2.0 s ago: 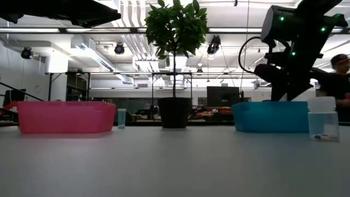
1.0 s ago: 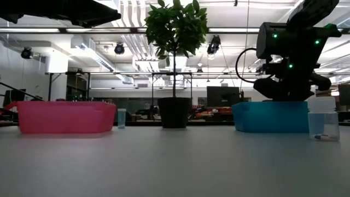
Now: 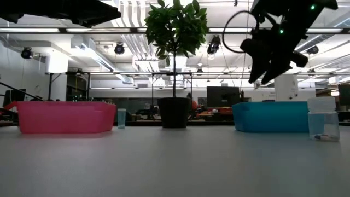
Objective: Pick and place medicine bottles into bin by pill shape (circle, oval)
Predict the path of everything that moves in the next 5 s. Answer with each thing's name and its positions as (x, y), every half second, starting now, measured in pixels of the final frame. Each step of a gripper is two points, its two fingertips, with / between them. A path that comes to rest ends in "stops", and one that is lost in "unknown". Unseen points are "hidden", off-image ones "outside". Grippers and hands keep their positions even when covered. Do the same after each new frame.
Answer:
small translucent blue vial: (121, 119) (121, 119) (121, 119) (121, 119) (121, 119) (121, 119) (121, 119) (121, 119) (121, 119) (122, 118) (128, 106)
robot's left gripper: (120, 15)/(117, 12) (120, 16)/(118, 9) (120, 20)/(119, 10) (118, 26)/(120, 17) (120, 36)/(125, 28) (128, 63)/(135, 57) (120, 93)/(130, 92) (120, 103)/(129, 104) (119, 111)/(129, 112) (121, 112)/(127, 112) (122, 110)/(127, 111)
robot's right gripper: (251, 82)/(262, 83) (245, 66)/(252, 66) (229, 52)/(230, 52) (220, 47)/(219, 47) (217, 37)/(216, 38) (233, 34)/(231, 36) (239, 31)/(237, 34) stops

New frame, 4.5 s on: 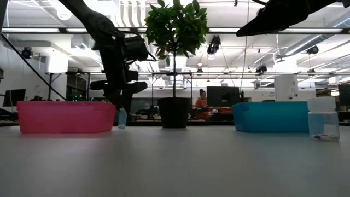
small translucent blue vial: (122, 118) (128, 106) (133, 94) (136, 69) (111, 46) (65, 66) (58, 85) (54, 97) (54, 102) (54, 106) (53, 111)
robot's left gripper: (121, 112)/(127, 112) (122, 110)/(127, 111) (130, 89)/(135, 88) (137, 59)/(141, 55) (121, 30)/(123, 23) (66, 59)/(70, 57) (64, 78)/(68, 78) (54, 88)/(59, 89) (53, 94)/(60, 95) (54, 95)/(61, 96) (53, 103)/(60, 103)

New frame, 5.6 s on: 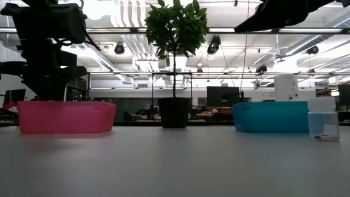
robot's left gripper: (52, 105)/(59, 105) (53, 105)/(60, 106) (52, 105)/(59, 106) (50, 105)/(60, 106) (48, 100)/(58, 101) (52, 82)/(60, 84) (69, 65)/(77, 65) (108, 45)/(113, 43) (128, 32)/(128, 28) (145, 16)/(143, 15) outside
robot's right gripper: (237, 29)/(235, 31) (237, 29)/(235, 31) (237, 29)/(235, 31) (237, 29)/(235, 31) (237, 29)/(235, 31) (237, 29)/(235, 31) (237, 29)/(235, 31) (237, 29)/(235, 31) (236, 27)/(235, 31) outside/(234, 9) outside

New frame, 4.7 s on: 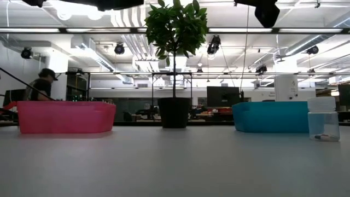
clear pill bottle with white cap: (323, 119) (323, 119) (323, 119) (323, 119) (323, 119) (323, 119) (323, 119) (321, 119) (310, 108) (276, 80) (252, 67)
robot's left gripper: (144, 3)/(143, 3) (139, 3)/(138, 3) (136, 8)/(136, 8) stops
robot's right gripper: outside/(235, 0) outside/(231, 2) (261, 26)/(271, 38) (303, 67)/(317, 69) (306, 79)/(322, 79) (311, 92)/(330, 91) (318, 115)/(337, 115) (318, 112)/(332, 113) (318, 110)/(329, 110) (260, 67)/(271, 72) (252, 60)/(259, 63)

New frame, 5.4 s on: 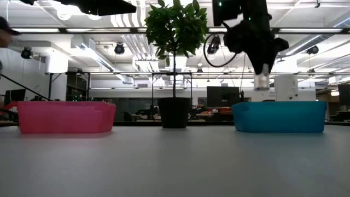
clear pill bottle with white cap: (261, 77) (260, 95) (263, 109) hidden hidden hidden hidden hidden hidden hidden hidden
robot's left gripper: (136, 10)/(135, 11) (136, 10)/(135, 11) (136, 10)/(135, 11) (136, 10)/(135, 11) (136, 10)/(135, 11) (136, 10)/(135, 11) (136, 10)/(135, 11) (136, 10)/(135, 10) (142, 31)/(144, 25) (153, 37)/(156, 24) (131, 14)/outside
robot's right gripper: (260, 74)/(267, 76) (258, 93)/(264, 93) (260, 106)/(266, 107) (261, 114)/(267, 114) (255, 111)/(262, 112) (244, 98)/(253, 99) (235, 87)/(242, 89) (220, 48)/(222, 53) (225, 17)/(222, 22) outside/(240, 1) outside/(242, 2)

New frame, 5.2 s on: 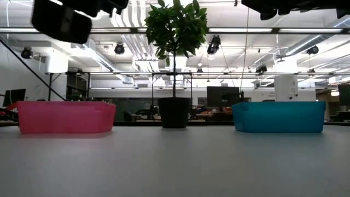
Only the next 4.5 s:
robot's right gripper: outside/(242, 2) outside/(242, 2) outside/(242, 3) outside/(242, 3) (244, 4)/(240, 9) stops

